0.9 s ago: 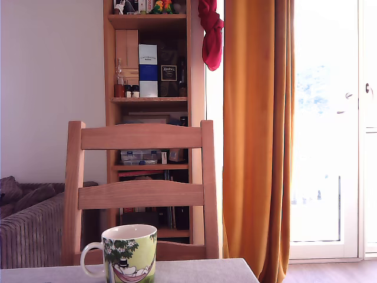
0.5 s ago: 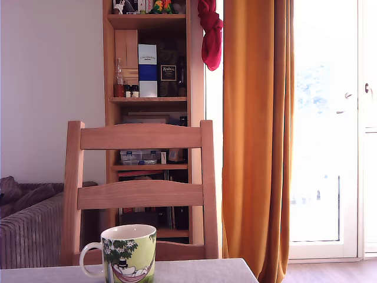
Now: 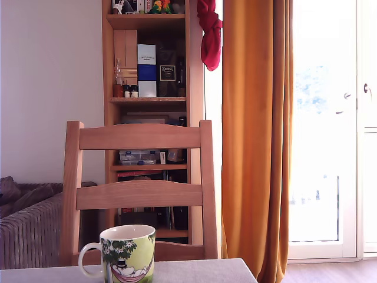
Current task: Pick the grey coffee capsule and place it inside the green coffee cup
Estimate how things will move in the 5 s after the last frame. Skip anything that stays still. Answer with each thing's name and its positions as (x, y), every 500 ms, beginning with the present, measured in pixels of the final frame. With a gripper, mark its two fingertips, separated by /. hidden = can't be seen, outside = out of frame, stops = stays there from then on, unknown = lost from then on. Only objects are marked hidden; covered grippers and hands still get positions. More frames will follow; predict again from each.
grey coffee capsule: hidden hidden hidden hidden hidden hidden hidden hidden hidden (124, 227) (124, 213)
gripper: outside outside outside outside outside outside outside outside outside (87, 273)/(101, 270) (123, 198)/(135, 194)

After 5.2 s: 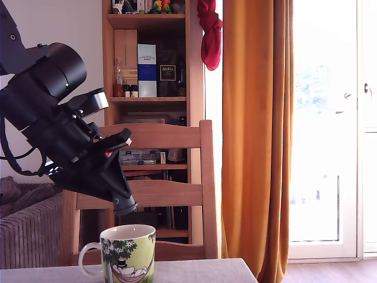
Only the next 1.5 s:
gripper: (119, 200)/(131, 197) (114, 202)/(132, 197) (70, 155)/(72, 155) (19, 146)/(19, 146)

